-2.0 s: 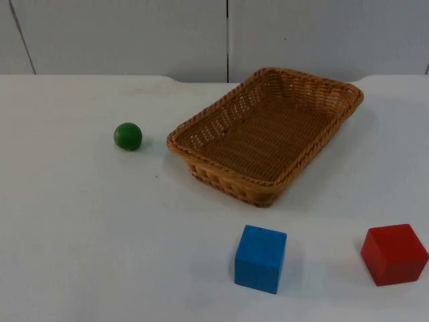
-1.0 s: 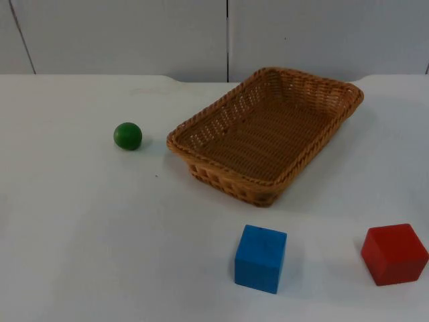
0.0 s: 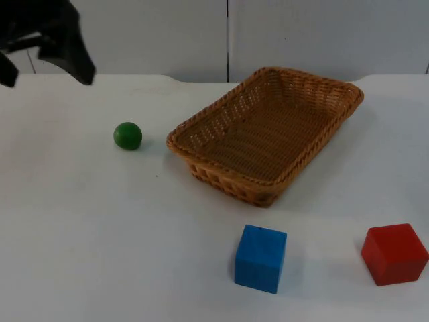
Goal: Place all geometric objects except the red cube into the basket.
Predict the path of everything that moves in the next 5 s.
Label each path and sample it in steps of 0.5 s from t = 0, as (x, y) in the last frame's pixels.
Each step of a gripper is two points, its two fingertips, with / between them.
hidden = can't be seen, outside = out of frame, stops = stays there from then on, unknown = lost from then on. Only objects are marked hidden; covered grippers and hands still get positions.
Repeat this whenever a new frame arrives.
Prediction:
green ball: (128, 136) (128, 136) (128, 136) (126, 136) (150, 58) (199, 78) (252, 150) (248, 159) (246, 159) (253, 162) (252, 162)
robot's left gripper: (9, 74)/(70, 72) (93, 95)/(141, 97) (103, 121)/(146, 124) (111, 137)/(135, 139) (114, 45)/(141, 50) (226, 78)/(251, 87) (241, 145)/(264, 157) (233, 137)/(281, 158) (213, 15)/(275, 31) (99, 28)/(165, 36) outside/(19, 54)

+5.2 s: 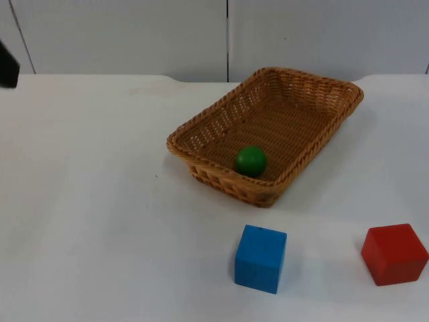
blue cube: (261, 259) (261, 259) (261, 259) (261, 259) (261, 259) (261, 259) (260, 260) (277, 209) (322, 98) (363, 75) (351, 62)
robot's right gripper: outside outside outside (312, 259)/(380, 232) (244, 260)/(299, 214) (237, 287)/(268, 224) (248, 308)/(269, 249) (258, 243)/(273, 207) (311, 123)/(343, 93) (367, 84)/(403, 69) (327, 69)/(356, 60)

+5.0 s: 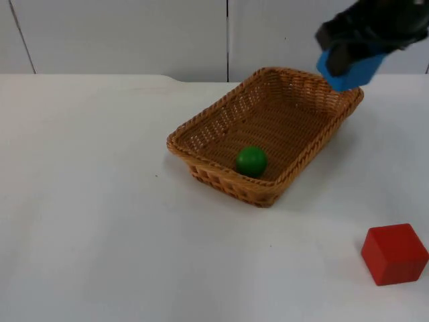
blue cube: (351, 62) (282, 79) (266, 110) (263, 116) stops
robot's right gripper: (327, 69)/(356, 60) (269, 88)/(293, 80) (254, 121)/(288, 110) (259, 6)/outside outside outside outside outside outside outside outside

